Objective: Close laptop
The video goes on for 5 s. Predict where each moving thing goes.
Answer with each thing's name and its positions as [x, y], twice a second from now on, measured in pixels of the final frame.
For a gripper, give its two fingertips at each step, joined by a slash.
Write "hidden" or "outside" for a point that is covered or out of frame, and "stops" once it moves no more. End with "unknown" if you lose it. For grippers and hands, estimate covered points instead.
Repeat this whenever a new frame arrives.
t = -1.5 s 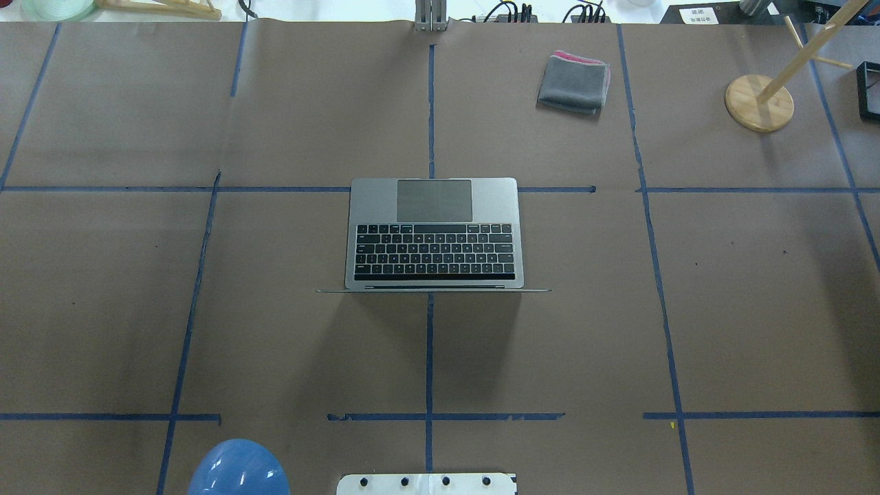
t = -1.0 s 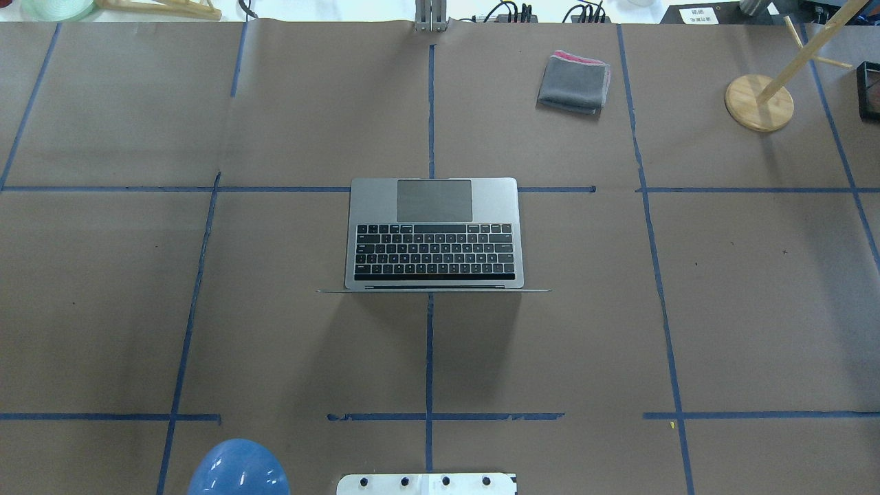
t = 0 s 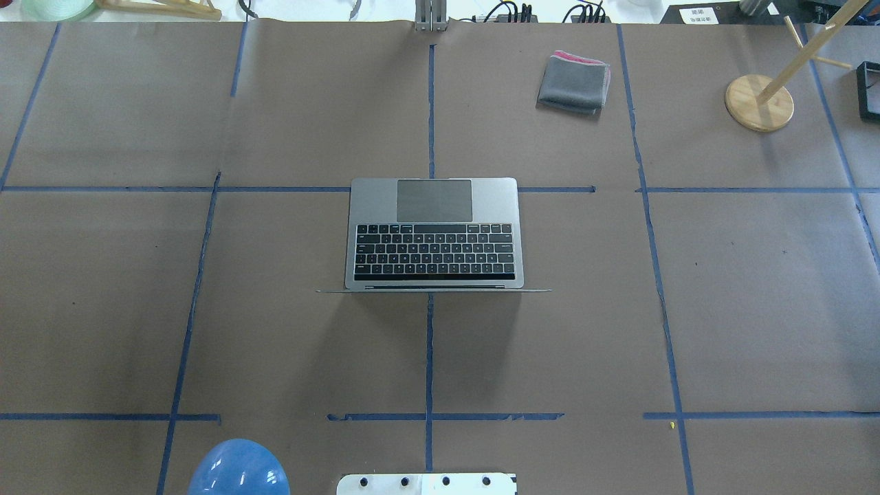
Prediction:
robot's left gripper: outside outside outside outside [55, 184]/[104, 172] [227, 223]/[239, 219] [302, 295]/[303, 295] [339, 341]/[340, 341] [357, 348]/[357, 348] [360, 345]/[360, 345] [367, 347]/[368, 347]
robot's right gripper: outside outside outside outside outside outside [803, 215]/[825, 223] [703, 281]/[703, 281] [592, 337]/[592, 337] [520, 344]/[520, 344] [497, 343]/[497, 343]

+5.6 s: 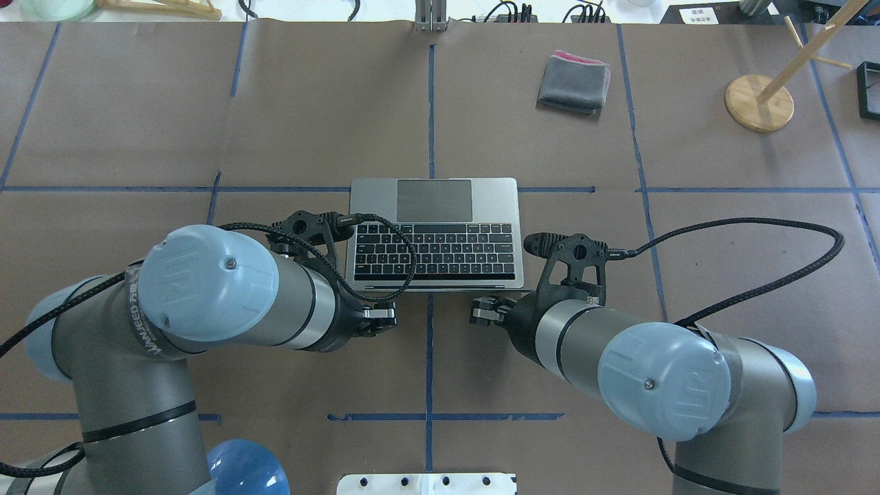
robot's left gripper: [369, 329]/[370, 329] [366, 288]/[366, 288] [367, 237]/[368, 237] [368, 211]/[369, 211] [377, 206]/[378, 206] [376, 207]/[377, 207] [380, 201]/[380, 201] [377, 197]/[378, 197] [375, 199]/[375, 199] [367, 189]/[381, 186] [281, 173]/[330, 158]
robot's right gripper: [491, 306]/[491, 306] [491, 273]/[491, 273] [504, 249]/[504, 249] [498, 230]/[498, 230] [488, 204]/[488, 204] [485, 187]/[485, 187] [487, 183]/[487, 183] [498, 168]/[498, 168] [509, 139]/[537, 148] [542, 122]/[591, 138] [607, 140]/[659, 152]

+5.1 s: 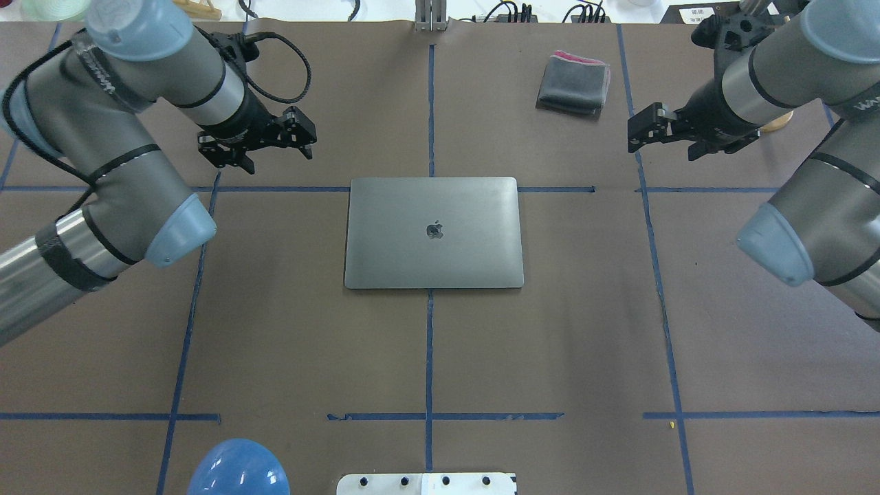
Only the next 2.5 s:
robot's left gripper: [254, 169]/[306, 156] [93, 159]/[155, 160] outside outside outside outside
robot's right gripper: [631, 150]/[685, 157] [791, 190]/[852, 179] outside outside outside outside

